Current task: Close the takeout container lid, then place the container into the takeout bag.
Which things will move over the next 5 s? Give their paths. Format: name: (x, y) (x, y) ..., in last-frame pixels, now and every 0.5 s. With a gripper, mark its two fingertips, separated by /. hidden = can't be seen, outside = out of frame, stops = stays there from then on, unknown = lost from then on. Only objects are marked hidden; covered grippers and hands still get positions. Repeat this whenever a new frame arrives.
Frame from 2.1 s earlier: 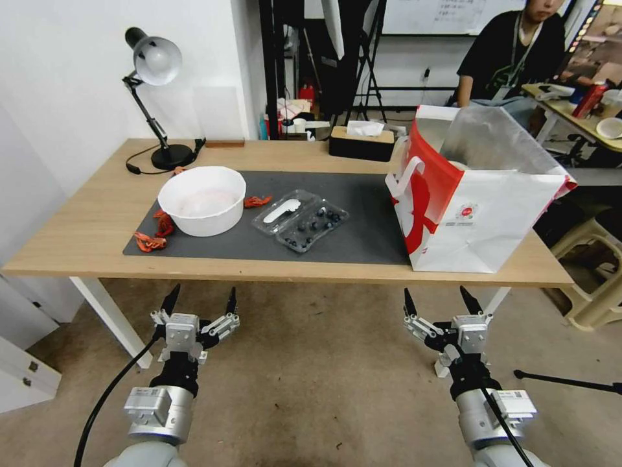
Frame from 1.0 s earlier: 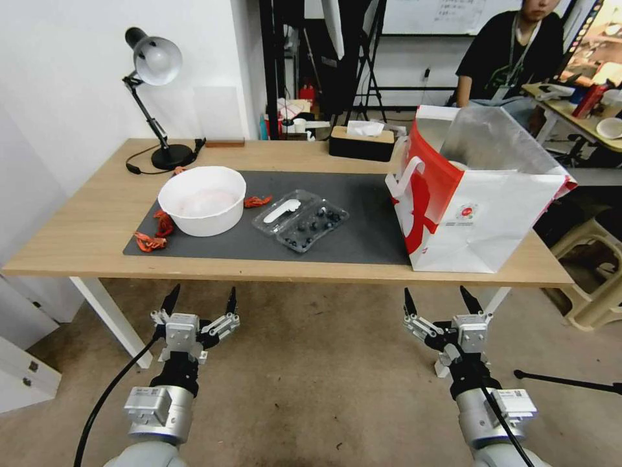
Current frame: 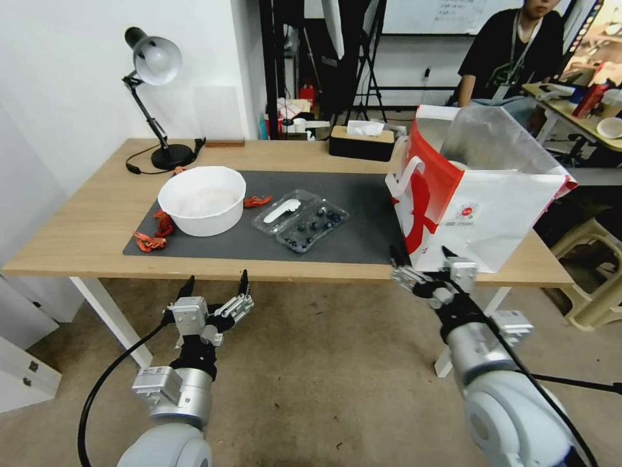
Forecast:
robot's left gripper: (196, 278)/(246, 272) (191, 279)/(241, 273) (184, 280)/(234, 273) (183, 280)/(233, 273) (182, 280)/(231, 272) (182, 279)/(232, 271) (184, 279)/(234, 271) (183, 279)/(233, 271) (183, 279)/(232, 271) (180, 279)/(229, 270) (185, 279)/(234, 270)
robot's right gripper: (440, 247)/(391, 247) (375, 238)/(332, 237) (345, 238)/(304, 237) (341, 241)/(302, 238) (346, 246)/(306, 242) (358, 246)/(319, 242) (382, 243)/(342, 238) (388, 213)/(346, 208) (419, 215)/(365, 224) (447, 263)/(385, 269) (443, 272)/(384, 276)

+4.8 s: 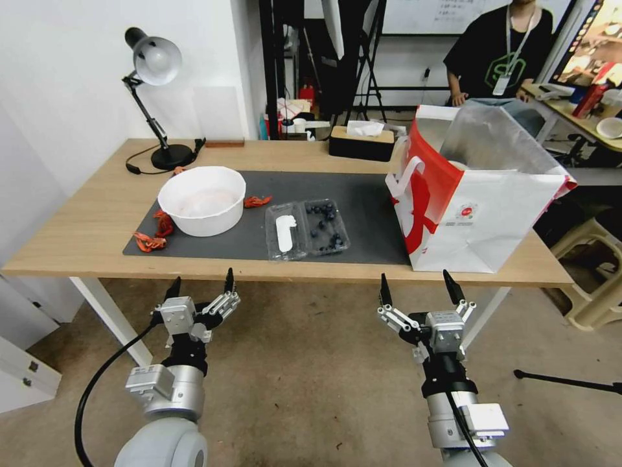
clear plastic blueberry container: (307, 229) (307, 229) (307, 229) (307, 229) (307, 228) (305, 226) (304, 224) (302, 222) (304, 218) (310, 215) (319, 217)
robot's left gripper: (182, 279)/(231, 270) (204, 271)/(249, 264) (264, 270)/(287, 246) (306, 273)/(318, 239) (305, 258)/(316, 224) (302, 261)/(315, 228) (292, 251)/(306, 221) (292, 247)/(310, 219) (288, 240)/(308, 214) (289, 226)/(315, 208) (305, 219)/(330, 201)
robot's right gripper: (443, 272)/(384, 276) (443, 273)/(385, 277) (442, 273)/(385, 277) (447, 276)/(390, 278) (453, 274)/(396, 275) stops

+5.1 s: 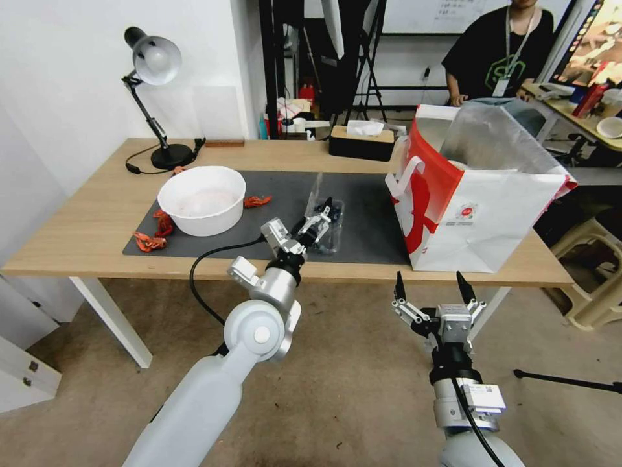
robot's left gripper: (309, 220)/(333, 200) (321, 227)/(340, 201) (326, 237)/(346, 211) (328, 238)/(344, 220) (329, 237)/(333, 232) (329, 239)/(329, 239) (328, 239)/(328, 238) (327, 239)/(327, 239) (323, 236)/(323, 236) (278, 218)/(291, 214) (223, 227)/(261, 227)
robot's right gripper: (457, 273)/(399, 273) (456, 272)/(399, 272) (448, 263)/(394, 261) (425, 259)/(380, 252) (397, 243)/(360, 231) (378, 232)/(346, 216) (355, 226)/(325, 210) (343, 231)/(322, 220) (332, 228)/(329, 227) stops

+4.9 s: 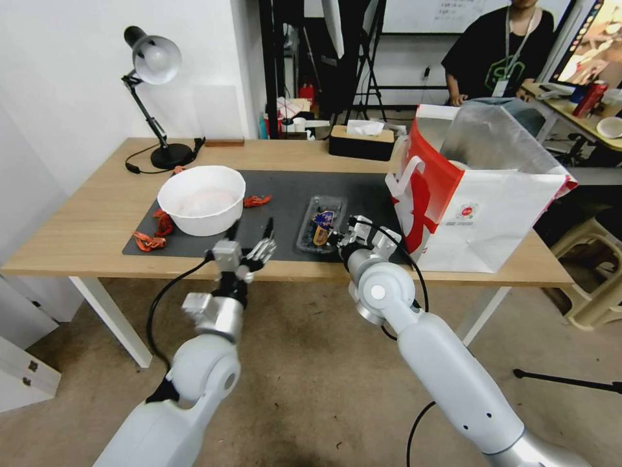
clear plastic blueberry container: (322, 224) (322, 224) (327, 214) (372, 149) (417, 84) (450, 117) (465, 165) hidden hidden hidden hidden
robot's left gripper: (234, 224)/(268, 223) (193, 256)/(238, 255) (190, 283)/(235, 283) (187, 279)/(232, 279) (186, 275)/(232, 274) (191, 272)/(236, 272) (192, 272)/(237, 273) (190, 272)/(235, 272) (187, 273)/(232, 271) (186, 276)/(231, 274) (185, 278)/(231, 276)
robot's right gripper: (331, 227)/(331, 227) (331, 225)/(331, 225) (330, 224)/(330, 224) (339, 177)/(339, 177) (419, 88)/(419, 88) (515, 95)/(514, 95) (504, 133)/(487, 125) (508, 87)/(477, 62) (433, 141)/(387, 150) (426, 219)/(375, 233) (426, 268)/(376, 275)

